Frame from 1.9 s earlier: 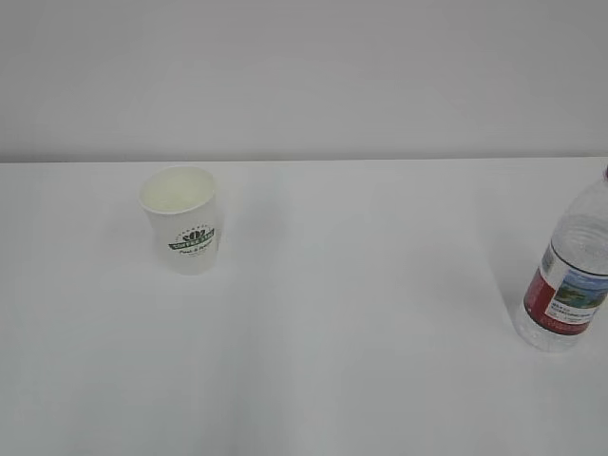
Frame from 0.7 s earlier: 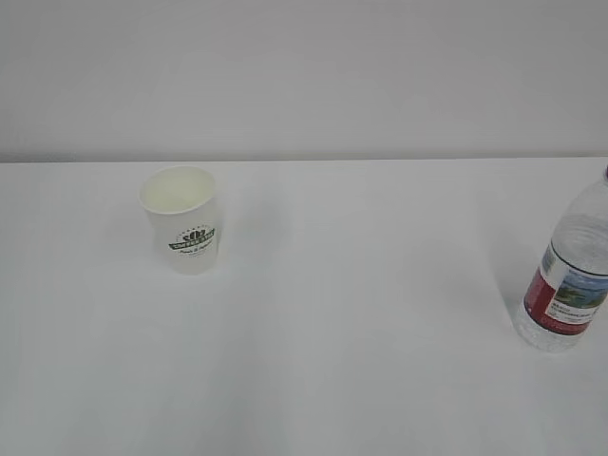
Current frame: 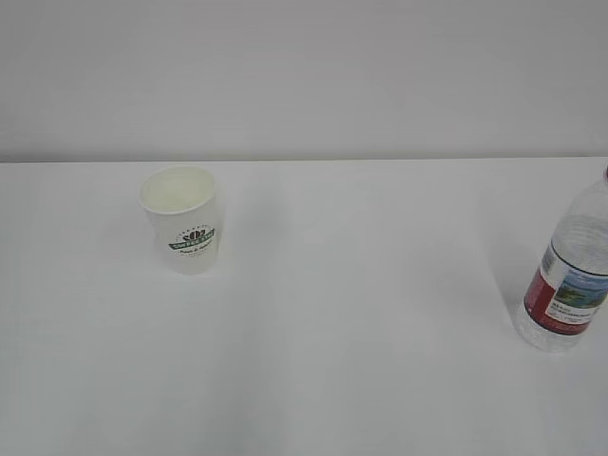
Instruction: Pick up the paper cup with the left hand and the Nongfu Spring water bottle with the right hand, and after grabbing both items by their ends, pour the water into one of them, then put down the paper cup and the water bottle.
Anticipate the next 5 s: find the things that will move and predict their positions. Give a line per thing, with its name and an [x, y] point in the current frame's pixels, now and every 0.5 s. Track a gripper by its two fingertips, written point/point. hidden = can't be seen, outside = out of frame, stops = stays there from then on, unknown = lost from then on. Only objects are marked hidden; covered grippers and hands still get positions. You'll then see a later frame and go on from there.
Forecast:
robot's left gripper: outside outside outside outside outside outside outside outside outside outside/[47, 280] [7, 313]/[53, 319]

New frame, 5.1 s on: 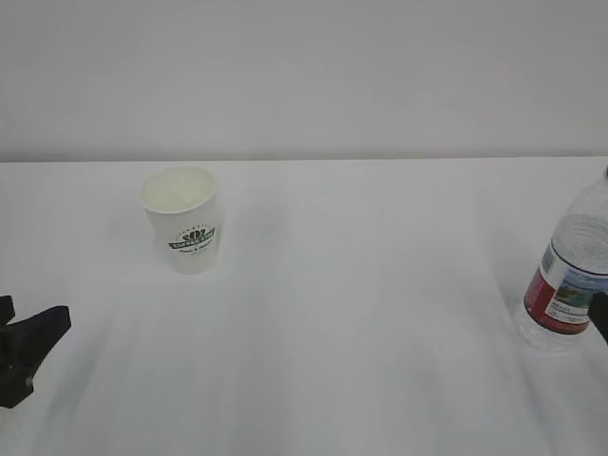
robot's left gripper: [8, 306]/[54, 312] [10, 294]/[56, 301] [14, 289]/[59, 296] [13, 285]/[58, 293] [13, 285]/[59, 293] [14, 285]/[59, 293] [14, 285]/[59, 293] [18, 286]/[62, 295] stops
robot's right gripper: [599, 311]/outside [569, 325]/outside [568, 315]/outside [565, 318]/outside [586, 310]/outside [574, 315]/outside [560, 340]/outside [554, 315]/outside [547, 302]/[605, 291] [540, 298]/[602, 290] [526, 275]/[587, 269]

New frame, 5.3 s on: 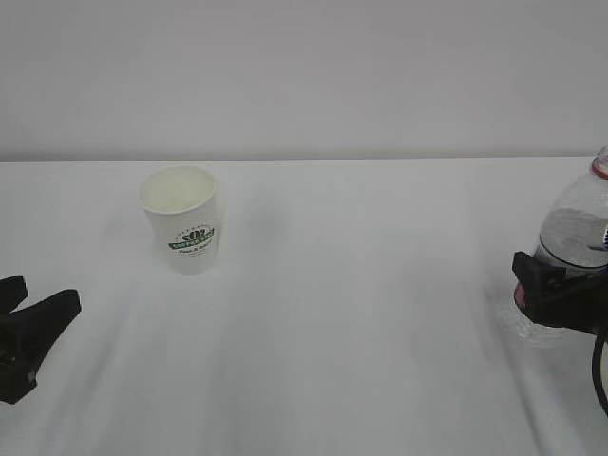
clear water bottle with red label: [565, 254] [565, 253] [567, 256] [572, 238] [578, 224] [584, 211] [591, 198] stops
robot's left gripper: [20, 287]/[64, 296] [22, 287]/[65, 297] [23, 288]/[67, 298] [24, 286]/[67, 295] [31, 300]/[74, 312] [56, 281]/[109, 297] [84, 254]/[136, 267] [116, 256]/[163, 270] [134, 225]/[180, 239] [150, 230]/[193, 243] [156, 226]/[201, 238]
robot's right gripper: [523, 267]/[579, 262] [527, 266]/[576, 262] [529, 270]/[577, 265] [529, 259]/[574, 253] [546, 225]/[594, 216] [560, 203]/outside stops

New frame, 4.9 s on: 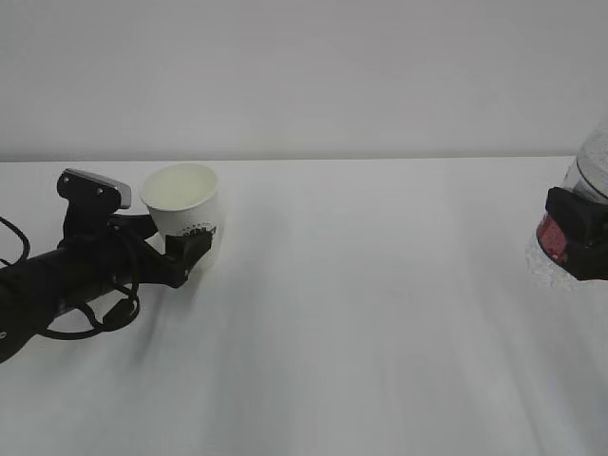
white paper cup with green logo: [183, 217] [183, 212] [184, 210] [196, 215] [202, 219] [200, 228] [216, 247] [249, 273] [299, 322] [315, 340] [331, 334]
clear water bottle with red label: [590, 199] [590, 200] [590, 200] [590, 201] [588, 203] [582, 204] [572, 202] [561, 199] [543, 190] [523, 182] [510, 167]
robot's left gripper: [154, 224]/[199, 237] [163, 224]/[207, 236] [169, 226]/[208, 237] [182, 230]/[214, 241] [195, 224]/[225, 241] [200, 240]/[226, 265] [218, 252]/[238, 286] [267, 278]/[282, 324] [316, 324]/[329, 385] [326, 339]/[339, 404] [342, 333]/[355, 400]
robot's right gripper: [557, 201]/[606, 191] [557, 202]/[606, 191] [557, 202]/[606, 191] [557, 202]/[606, 191] [556, 207]/[606, 196] [548, 211]/[597, 198] [528, 221]/[574, 205] [513, 230]/[557, 211] [489, 225]/[529, 201] [463, 226]/[497, 196] [450, 212]/[482, 178]

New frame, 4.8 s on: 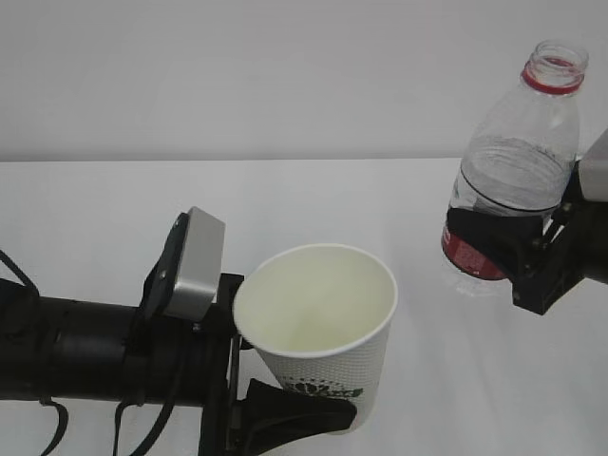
white paper cup with green logo: [317, 333] [352, 334] [354, 335] [355, 344] [355, 352] [356, 364] [356, 367] [358, 355] [360, 338] [362, 327] [362, 327]
clear water bottle with red label: [514, 174] [504, 156] [467, 169] [452, 163] [437, 157] [434, 168] [434, 179] [437, 178] [440, 168] [442, 161] [443, 154]
robot's left gripper: [329, 331]/[342, 396] [357, 331]/[374, 398] [358, 331]/[374, 398] [358, 332]/[374, 400] [359, 344]/[373, 416] [361, 356]/[371, 431] [361, 356]/[371, 432] [359, 343]/[373, 414] [361, 329]/[377, 398] [362, 321]/[378, 389] [362, 320]/[377, 389]
robot's right gripper: [454, 222]/[487, 189] [447, 208]/[477, 173] [420, 221]/[448, 181] [397, 207]/[420, 157] [403, 214]/[420, 159] [406, 216]/[419, 157] [411, 217]/[419, 158] [414, 207]/[421, 147] [419, 191]/[427, 131] [421, 180]/[429, 120] [424, 166]/[433, 105]

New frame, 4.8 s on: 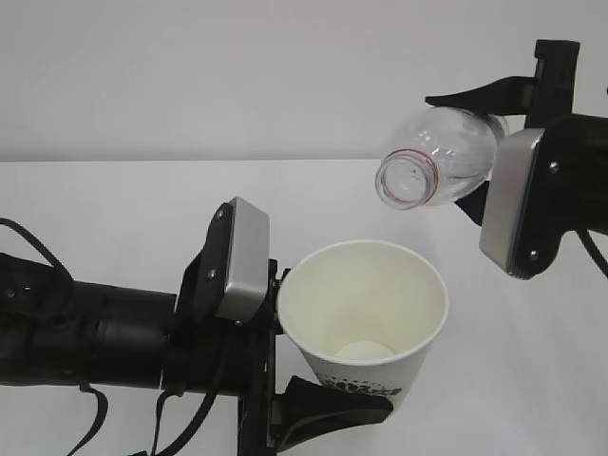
white paper cup with green logo: [362, 327] [362, 327] [361, 327] [361, 327] [361, 327] [361, 327] [361, 333] [362, 341] stops
clear water bottle with red label: [443, 156] [444, 149] [444, 141] [444, 133] [443, 128] stops
robot's left gripper: [362, 320]/[378, 389] [360, 320]/[376, 389] [360, 321]/[375, 389] [359, 321]/[376, 388] [359, 322]/[376, 389] [360, 322]/[376, 388] [361, 329]/[377, 396] [360, 336]/[375, 403] stops
robot's right gripper: [423, 170]/[432, 109] [425, 158]/[434, 97] [424, 150]/[433, 88] [428, 139]/[437, 78] [424, 132]/[434, 69] [425, 130]/[435, 68] stops

